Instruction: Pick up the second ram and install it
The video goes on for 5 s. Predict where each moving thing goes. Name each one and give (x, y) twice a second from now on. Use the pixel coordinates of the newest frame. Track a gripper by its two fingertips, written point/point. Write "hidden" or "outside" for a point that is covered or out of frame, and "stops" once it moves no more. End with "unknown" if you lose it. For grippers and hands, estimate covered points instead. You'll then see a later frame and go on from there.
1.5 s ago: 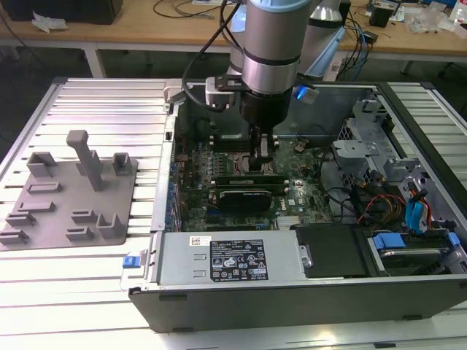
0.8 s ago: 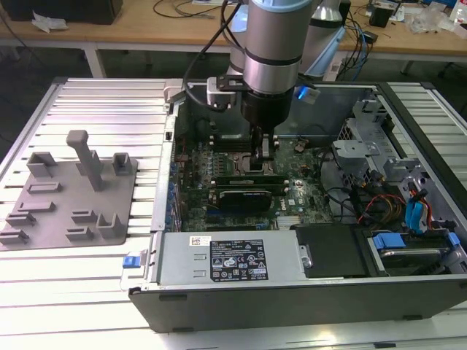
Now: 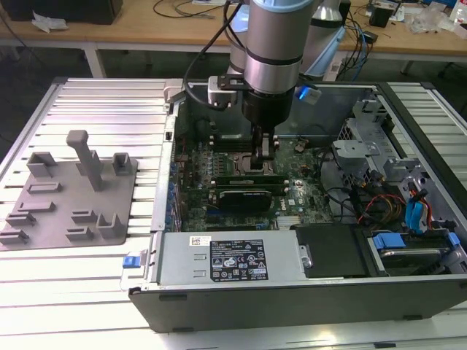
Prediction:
gripper: (254, 176)/(254, 176) (254, 176)/(254, 176) (254, 176)/(254, 176) (255, 176)/(255, 176) (265, 176)/(265, 176) (271, 177)/(271, 177) (279, 179)/(279, 179) (279, 180)/(279, 180) (278, 182)/(278, 182) stops

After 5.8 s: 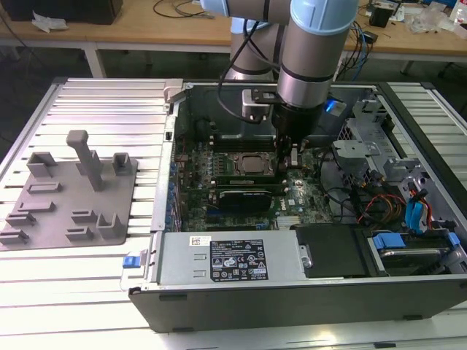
gripper: (278, 182)/(278, 182) (279, 180)/(279, 180) (272, 180)/(272, 180) (260, 180)/(260, 180) (250, 181)/(250, 181) (244, 181)/(244, 181) (235, 182)/(235, 182) stops

